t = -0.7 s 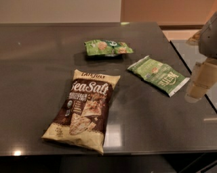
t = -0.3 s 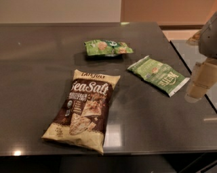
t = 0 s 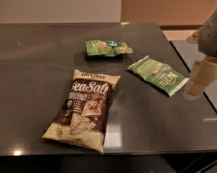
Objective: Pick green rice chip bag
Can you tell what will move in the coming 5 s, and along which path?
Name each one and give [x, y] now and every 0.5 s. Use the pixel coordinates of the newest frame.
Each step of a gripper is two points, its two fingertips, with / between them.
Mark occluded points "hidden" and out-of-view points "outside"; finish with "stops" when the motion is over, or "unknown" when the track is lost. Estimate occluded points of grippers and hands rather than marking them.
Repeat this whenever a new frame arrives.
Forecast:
green rice chip bag: [108, 48] [108, 48] [108, 48] [108, 48] [108, 48] [108, 48] [108, 48] [108, 48] [108, 48] [108, 47] [112, 43]
robot gripper: [189, 98]/[188, 41] [167, 77]/[170, 29] [151, 67]/[156, 25] [139, 61]/[144, 26] [126, 56]/[132, 26] [119, 56]/[125, 29] [114, 57]/[119, 33] [111, 58]/[115, 36] [108, 58]/[113, 38] [110, 54]/[113, 44] [114, 45]/[116, 39]

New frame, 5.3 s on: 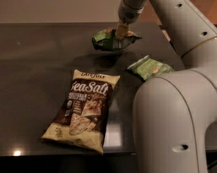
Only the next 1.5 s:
green rice chip bag: [115, 40] [120, 33] [125, 27] [128, 22]
robot gripper: [118, 39]/[120, 33] [124, 32]/[126, 26] [130, 25]/[131, 20] [134, 21]/[135, 15]

